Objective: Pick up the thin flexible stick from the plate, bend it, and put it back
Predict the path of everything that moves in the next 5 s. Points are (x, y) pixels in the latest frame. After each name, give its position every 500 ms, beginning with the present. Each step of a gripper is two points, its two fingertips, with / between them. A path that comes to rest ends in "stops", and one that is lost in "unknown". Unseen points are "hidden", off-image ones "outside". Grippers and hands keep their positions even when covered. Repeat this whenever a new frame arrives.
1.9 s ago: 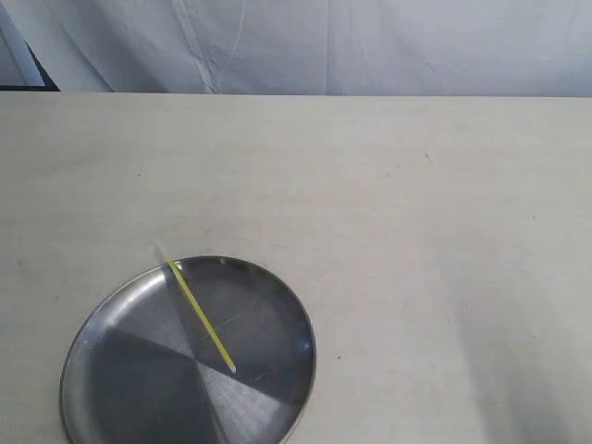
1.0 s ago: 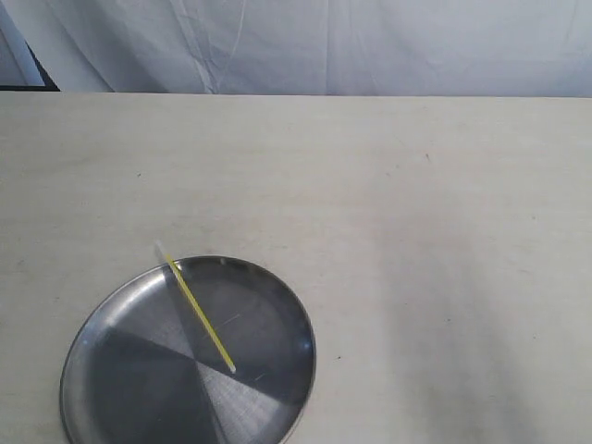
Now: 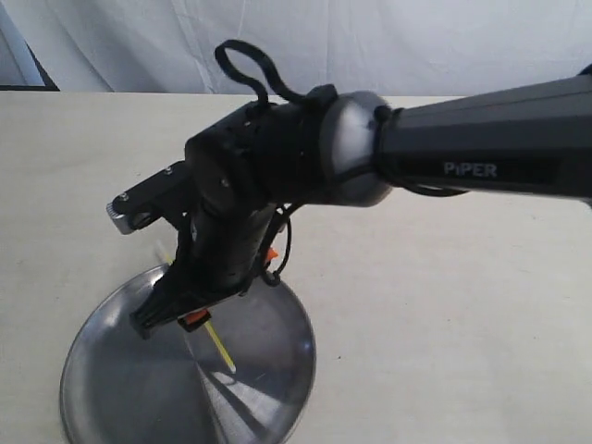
thin yellow glow stick: (196, 308) (196, 308) (190, 310) (160, 231) (115, 275) (80, 328) (66, 290) (62, 293) hidden hidden hidden
robot's left gripper: outside outside outside outside outside outside outside outside outside (15, 284)/(15, 285) outside
robot's right gripper: (183, 325)/(225, 289) (175, 337)/(206, 309) (202, 327)/(205, 324) (172, 251)/(176, 247) (111, 285)/(117, 280) (89, 368)/(94, 363) (59, 309)/(66, 304) (59, 327)/(66, 321) (32, 358)/(39, 351) outside (3, 436)/(9, 429)

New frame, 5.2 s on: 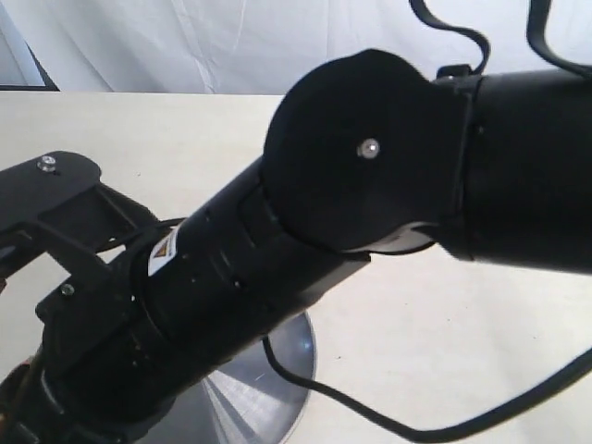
thin yellow glow stick: hidden (44, 383) (60, 290) (78, 237) (96, 210) (115, 182) (112, 162) (110, 191) (117, 216) (121, 218) (126, 220)
robot's left gripper: outside outside (44, 135)/(44, 135) (58, 68)/(57, 67) (79, 71)/(78, 69) (105, 110)/(105, 110) (85, 78)/(84, 77) (117, 128)/(118, 129) (117, 110)/(118, 111) (122, 111)/(122, 112) (144, 156)/(145, 157)
robot's right gripper: outside/(29, 418) outside/(107, 382) (89, 388)/(146, 319) (104, 313)/(109, 307) (128, 268)/(133, 264) (180, 252)/(184, 248) (186, 207)/(190, 203) (148, 327)/(152, 322) (166, 309)/(170, 303) (149, 311)/(153, 307) (164, 314)/(169, 307)

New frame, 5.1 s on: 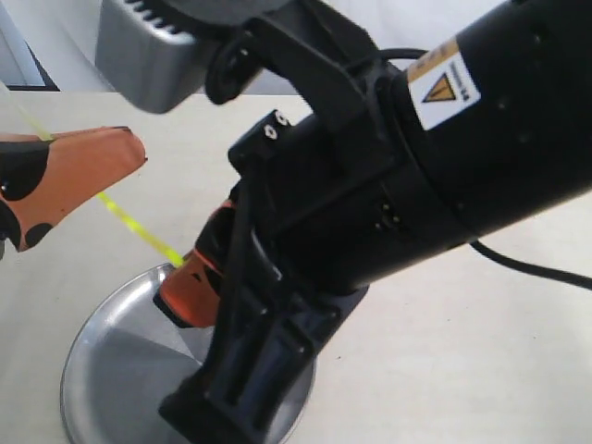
thin yellow glow stick: (127, 220) (119, 199) (124, 188) (138, 185) (149, 187) (159, 192) (213, 247) (217, 311) (210, 349) stops
robot's left gripper: (142, 149)/(142, 150) (108, 84)/(107, 84) (89, 56)/(89, 55) (121, 106)/(122, 107) (45, 3)/(44, 3) (101, 75)/(103, 76) (86, 85)/(100, 90) outside outside outside outside
robot's right gripper: (165, 309)/(170, 303) (173, 311)/(177, 304) (176, 319)/(180, 312) (202, 289)/(206, 281) (198, 255)/(202, 250) (229, 286)/(233, 280) (310, 339)/(313, 334) (265, 398)/(268, 394) (207, 343)/(225, 323) (293, 131)/(293, 130) (353, 186)/(353, 186)

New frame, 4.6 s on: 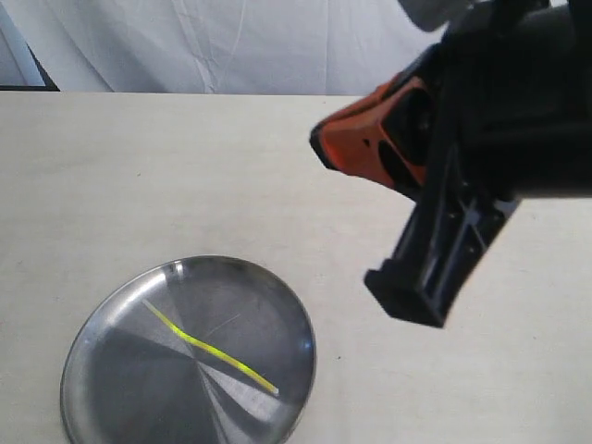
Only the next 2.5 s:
robot's right gripper: (325, 154)/(325, 154) (353, 187)/(353, 187) (478, 247)/(478, 247) outside outside outside

